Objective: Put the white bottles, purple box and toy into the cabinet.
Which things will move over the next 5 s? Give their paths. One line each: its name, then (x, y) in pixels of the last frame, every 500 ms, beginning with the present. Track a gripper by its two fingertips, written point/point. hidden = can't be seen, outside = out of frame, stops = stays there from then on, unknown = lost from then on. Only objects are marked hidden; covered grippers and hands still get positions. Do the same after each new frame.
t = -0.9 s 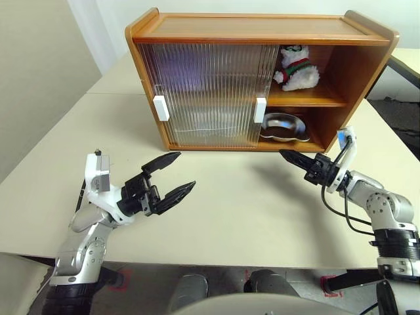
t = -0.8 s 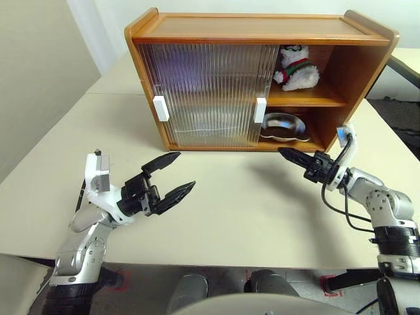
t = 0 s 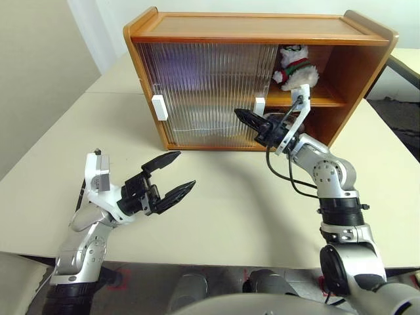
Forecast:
ribbed glass sliding door with white handle: (217, 96) (217, 96) (220, 96) (230, 96) (242, 96) (250, 96) (274, 96) (287, 95) (299, 96) (304, 96) (304, 96)
right gripper: (234, 111)/(236, 109) (235, 108)/(237, 106) (245, 104)/(247, 102) (257, 104)/(259, 103) (270, 105)/(272, 104) (278, 105)/(280, 104) (300, 103)/(303, 102) (312, 103)/(315, 101) (326, 103)/(329, 101) (321, 96)/(330, 93) (327, 123)/(331, 114)

